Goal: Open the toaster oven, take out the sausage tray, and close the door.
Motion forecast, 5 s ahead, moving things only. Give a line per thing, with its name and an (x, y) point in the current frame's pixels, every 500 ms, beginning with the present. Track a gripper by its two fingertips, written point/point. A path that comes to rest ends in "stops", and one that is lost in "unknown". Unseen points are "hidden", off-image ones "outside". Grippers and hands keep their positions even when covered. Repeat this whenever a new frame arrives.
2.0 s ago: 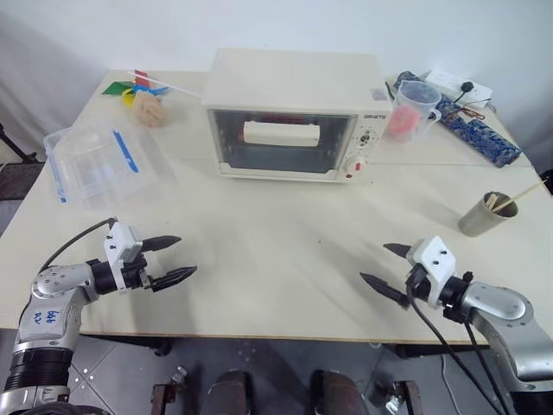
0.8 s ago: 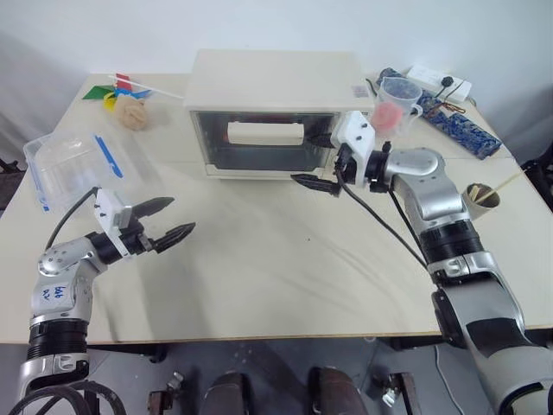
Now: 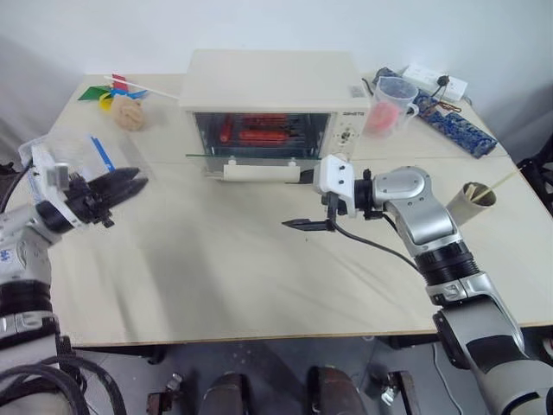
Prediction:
glass toaster oven door with white handle: (259, 167) (258, 172) (266, 183) (264, 206) (266, 205) (256, 206) (256, 206) (252, 207) (245, 205) stops
metal tray with sausages: (261, 131) (258, 130) (266, 129) (265, 128) (267, 127) (254, 128) (254, 128) (251, 130) (243, 141) (242, 143) (241, 146)
left gripper: (140, 170)/(148, 180) (188, 158)/(185, 165) (207, 165)/(207, 169) (219, 204)/(219, 207) (222, 190)/(223, 193) (200, 174)/(219, 190) (181, 152)/(206, 168) (194, 134)/(219, 145) (202, 123)/(225, 137) stops
right gripper: (289, 176)/(282, 223) (287, 182)/(278, 227) (322, 236)/(320, 276) (356, 219)/(353, 260) (286, 156)/(275, 193) (286, 128)/(278, 149) (282, 135)/(278, 150) (279, 142)/(277, 146) (270, 159)/(270, 163) (271, 156)/(270, 164) (272, 154)/(270, 165)

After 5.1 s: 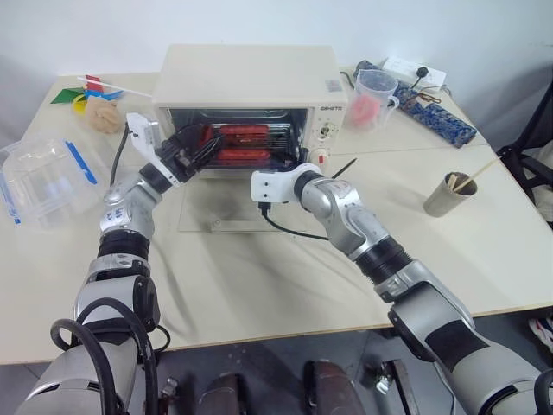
glass toaster oven door with white handle: (245, 205) (245, 205) (245, 205) (248, 204) (253, 203) (257, 202) stops
metal tray with sausages: (241, 146) (241, 156) (242, 169) (241, 179) (238, 187) (234, 195) (233, 202) (232, 209) (234, 218) (238, 227) (236, 235)
left gripper: (202, 124)/(224, 136) (199, 124)/(221, 136) (195, 126)/(218, 136) (188, 133)/(208, 145) (188, 167)/(199, 177) (188, 202)/(190, 209) (191, 209)/(191, 214) (192, 210)/(192, 215) (195, 217)/(195, 222) (200, 227)/(200, 232) (200, 236)/(199, 239)
right gripper: (272, 153)/(270, 165) (273, 166)/(272, 176) (273, 181)/(273, 188) (272, 191)/(274, 196) (271, 197)/(273, 202) (270, 203)/(272, 208) (269, 210)/(270, 214) (268, 217)/(270, 222) (268, 218)/(270, 233) (269, 214)/(272, 247) (286, 199)/(285, 247)

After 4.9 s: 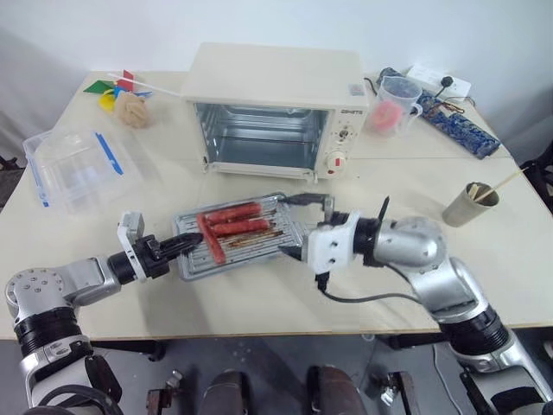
glass toaster oven door with white handle: (258, 202) (258, 202) (258, 202) (258, 202) (257, 201) (259, 173) (261, 145) (262, 139) (263, 138) (265, 139) (281, 138)
metal tray with sausages: (238, 235) (219, 232) (186, 221) (144, 229) (130, 232) (134, 236) (137, 240) (164, 239) (206, 232) (258, 234) (282, 238)
left gripper: (202, 235)/(201, 239) (184, 236)/(183, 240) (153, 233)/(154, 237) (117, 246)/(118, 251) (103, 251)/(105, 254) (106, 253)/(108, 257) (110, 256)/(112, 260) (132, 252)/(133, 256) (170, 235)/(171, 239) (219, 228)/(219, 232) (249, 226)/(248, 229)
right gripper: (278, 200)/(277, 247) (311, 204)/(309, 245) (337, 221)/(335, 239) (324, 230)/(324, 233) (312, 229)/(312, 232) (310, 195)/(310, 198) (307, 160)/(307, 163) (314, 127)/(314, 131) (307, 181)/(307, 191) (339, 223)/(339, 264) (371, 213)/(361, 257)

